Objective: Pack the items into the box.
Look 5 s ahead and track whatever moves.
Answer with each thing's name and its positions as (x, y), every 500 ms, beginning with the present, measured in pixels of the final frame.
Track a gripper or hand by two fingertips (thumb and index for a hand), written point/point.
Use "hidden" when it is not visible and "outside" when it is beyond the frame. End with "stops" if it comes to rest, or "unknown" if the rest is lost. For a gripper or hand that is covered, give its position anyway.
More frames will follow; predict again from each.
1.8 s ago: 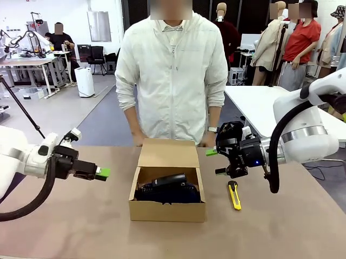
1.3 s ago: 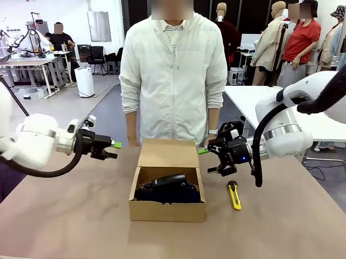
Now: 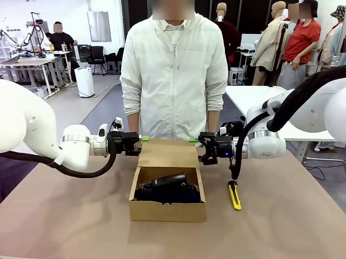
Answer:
brown cardboard box with hinged lid: (168, 183) (168, 181) (168, 177) (168, 173) (168, 174) (168, 174) (168, 181) (167, 189) (167, 193) stops
robot's left gripper: (149, 140)/(149, 149) (151, 142)/(151, 147) (151, 139)/(151, 142) (144, 136)/(145, 138) (144, 138)/(145, 139) (143, 138)/(145, 139) (141, 143)/(143, 139) (137, 168)/(140, 161) (136, 173)/(141, 163) (119, 179)/(130, 161) (94, 164)/(98, 147)
robot's right gripper: (193, 157)/(191, 140) (191, 154)/(189, 143) (189, 148)/(188, 140) (192, 144)/(193, 137) (193, 144)/(194, 137) (192, 146)/(193, 140) (190, 154)/(191, 153) (191, 159)/(191, 162) (192, 168)/(193, 176) (205, 168)/(208, 181) (233, 160)/(234, 171)

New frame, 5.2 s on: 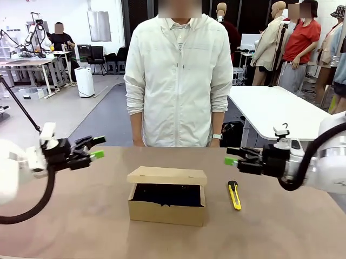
hand on the left: (145, 147)/(142, 154) (146, 147)/(142, 154) (146, 147)/(142, 154) (146, 147)/(142, 154) (146, 147)/(142, 154) (147, 147)/(143, 154) (147, 146)/(143, 153) (148, 146)/(143, 153) (148, 146)/(144, 153) (151, 133)/(149, 139) (155, 163)/(150, 175)
hand on the right: (208, 149)/(211, 156) (209, 149)/(212, 156) (209, 149)/(212, 156) (208, 149)/(212, 156) (208, 148)/(211, 155) (206, 148)/(209, 155) (204, 148)/(208, 155) (203, 148)/(206, 155) (201, 147)/(204, 154) (193, 133)/(195, 138) (177, 164)/(179, 175)
robot's left gripper: (106, 153)/(107, 139) (147, 157)/(148, 142) (153, 183)/(157, 166) (150, 199)/(157, 181) (148, 194)/(154, 176) (127, 160)/(133, 144) (69, 153)/(76, 155) (62, 149)/(69, 154) (64, 150)/(70, 154) (49, 150)/(51, 163) (31, 159)/(29, 176)
robot's right gripper: (226, 150)/(223, 158) (197, 150)/(190, 158) (187, 169)/(181, 183) (190, 183)/(183, 198) (189, 180)/(181, 195) (201, 163)/(196, 172) (201, 163)/(197, 171) (202, 163)/(199, 170) (209, 166)/(208, 167) (263, 169)/(266, 153) (294, 176)/(297, 157)

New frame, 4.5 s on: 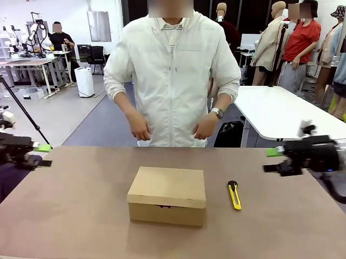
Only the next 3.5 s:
hand on the left: (151, 133)/(149, 139) (155, 163)/(150, 175) (160, 191)/(150, 202) (158, 191)/(153, 199) (156, 192)/(151, 200) (154, 189)/(149, 198) (155, 177)/(149, 190) (149, 139)/(146, 145)
hand on the right: (193, 133)/(195, 138) (177, 164)/(179, 175) (173, 191)/(179, 202) (179, 190)/(186, 198) (183, 190)/(187, 198) (182, 185)/(189, 197) (184, 175)/(191, 190) (189, 140)/(192, 146)
robot's left gripper: (49, 150)/(51, 163) (31, 159)/(29, 176) (33, 157)/(31, 174) stops
robot's right gripper: (263, 169)/(266, 153) (294, 176)/(297, 157) (290, 174)/(293, 156) stops

